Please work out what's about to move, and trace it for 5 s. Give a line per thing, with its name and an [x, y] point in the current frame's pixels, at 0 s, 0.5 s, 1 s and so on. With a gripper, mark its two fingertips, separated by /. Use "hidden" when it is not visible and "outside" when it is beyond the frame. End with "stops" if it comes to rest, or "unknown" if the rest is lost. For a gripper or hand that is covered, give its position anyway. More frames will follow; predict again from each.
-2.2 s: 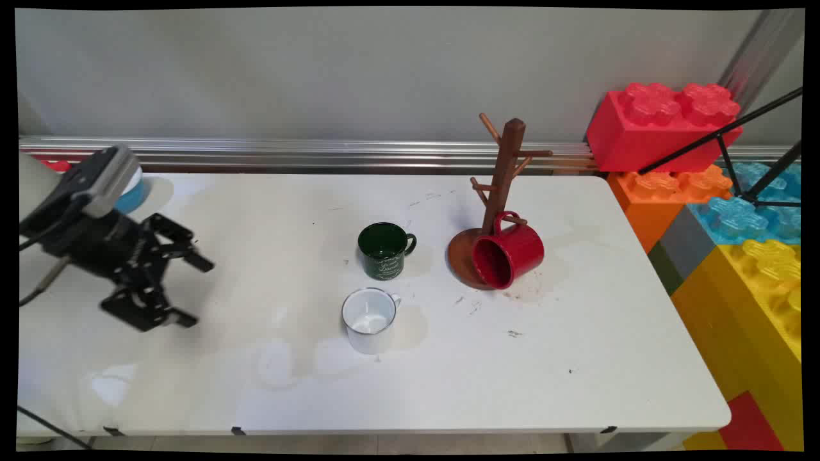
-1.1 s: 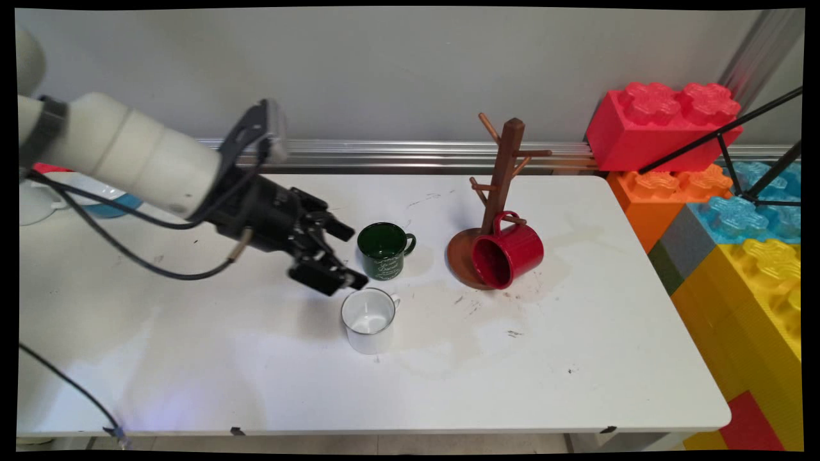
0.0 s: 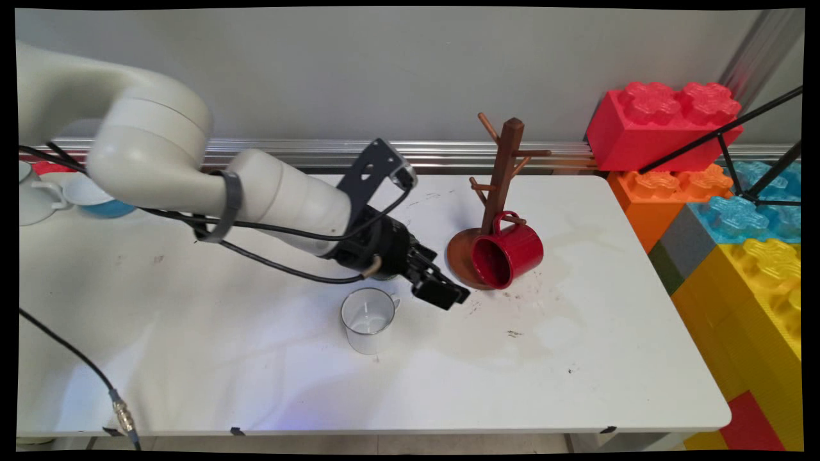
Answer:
black robot gripper: [468, 296]/[448, 266] [487, 295]/[466, 268] [502, 293]/[480, 269] [514, 294]/[492, 270] [522, 293]/[500, 270] [529, 291]/[507, 270] [534, 287]/[512, 267] [541, 279]/[518, 262] [543, 275]/[520, 259] [534, 269]/[518, 258] [524, 263]/[516, 258]

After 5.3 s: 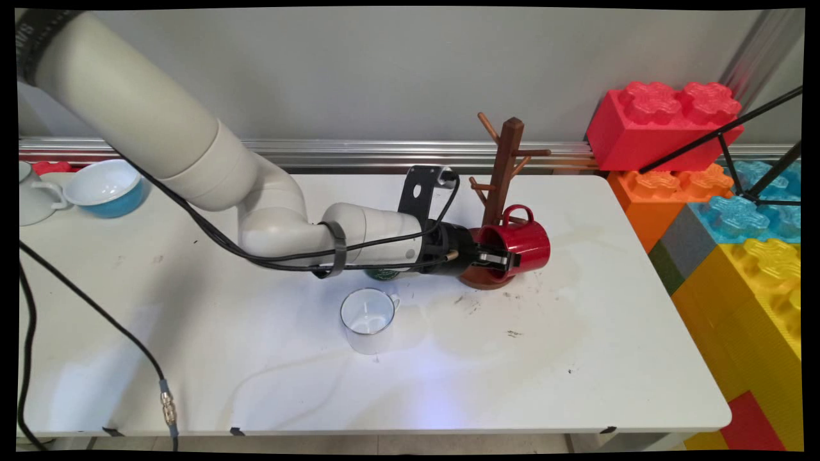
red enamel mug: [515, 247] [519, 248] [524, 258] [528, 267] [515, 264] [501, 260] [487, 258] [469, 265] [458, 278] [448, 295] [444, 308]
black robot gripper: [519, 260]/[515, 257] [519, 261]/[515, 259] [525, 268]/[521, 266] [531, 275]/[527, 272] [518, 270]/[514, 268] [506, 265]/[502, 263] [492, 262]/[488, 260] [478, 271]/[474, 268] [470, 289]/[466, 287] [466, 311]/[462, 308] [465, 325]/[460, 320]

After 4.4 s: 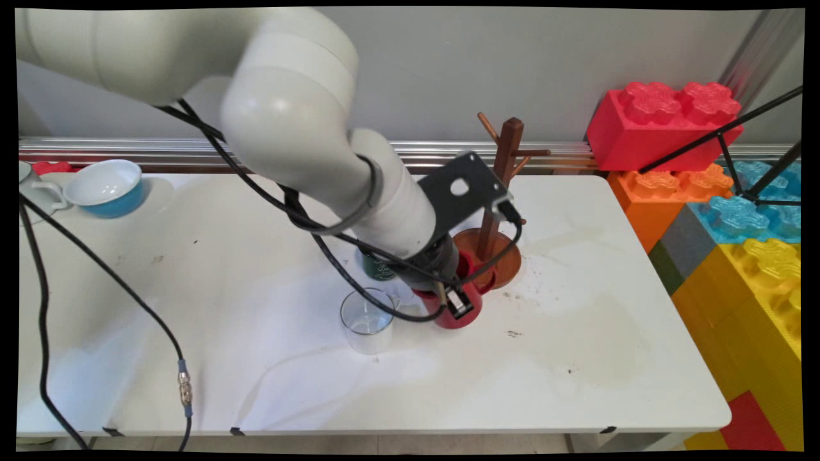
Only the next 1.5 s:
red enamel mug: [450, 292] [444, 306] [448, 311] [448, 311]
black robot gripper: [466, 309]/[463, 305] [464, 323]/[460, 319] [470, 328]/[464, 323] [481, 339]/[452, 314]

